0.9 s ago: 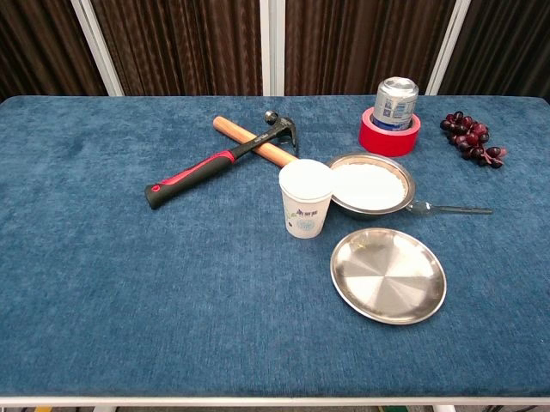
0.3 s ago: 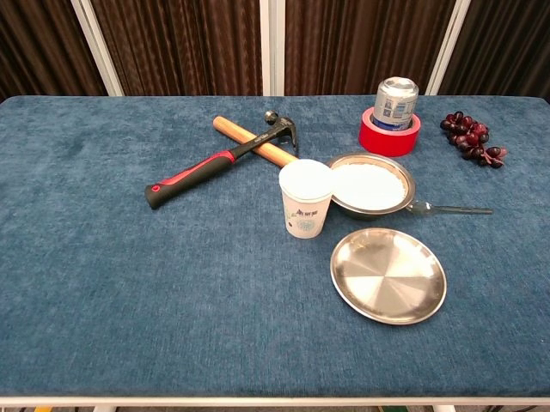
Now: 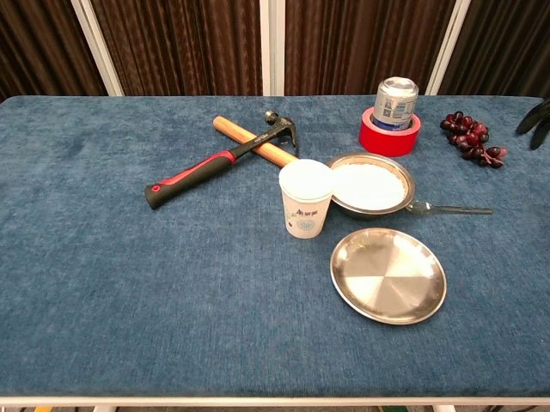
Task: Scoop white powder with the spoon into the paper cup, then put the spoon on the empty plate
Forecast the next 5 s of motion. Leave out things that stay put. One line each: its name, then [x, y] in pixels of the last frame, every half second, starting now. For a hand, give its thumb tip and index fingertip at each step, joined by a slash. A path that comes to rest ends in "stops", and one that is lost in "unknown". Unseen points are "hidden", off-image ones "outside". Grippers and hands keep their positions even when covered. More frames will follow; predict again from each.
clear plastic spoon: [446, 209] [446, 209] [446, 209] [446, 209] [447, 209] [451, 202] [456, 178] [402, 172] [381, 176] [386, 173] [390, 169]
five-fingered robot hand: [548, 176]/[533, 148] [475, 210]/[468, 192] [465, 213]/[464, 202] [458, 215]/[462, 206] [457, 216]/[464, 208] [464, 209]/[473, 201] [473, 180]/[482, 171] [422, 167]/[427, 157] [397, 170]/[396, 162] [408, 168]/[412, 157] [408, 169]/[418, 159]

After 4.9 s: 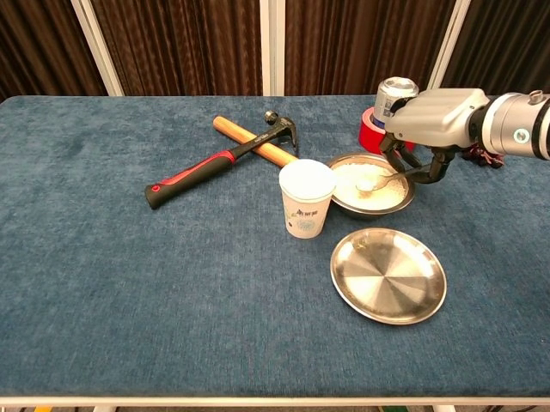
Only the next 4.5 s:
clear plastic spoon: [390, 178] [388, 136] [341, 149] [323, 150] [309, 148] [316, 152] [333, 140] [380, 200] [384, 242] [376, 268]
five-fingered robot hand: [407, 177]/[418, 167] [410, 136]/[417, 127] [359, 146]/[363, 135] [334, 142]/[331, 133] [315, 136]/[306, 128] [325, 141]/[317, 134] [353, 126]/[341, 116] [400, 196]/[400, 182] [424, 219]/[413, 193] [438, 223]/[412, 185]

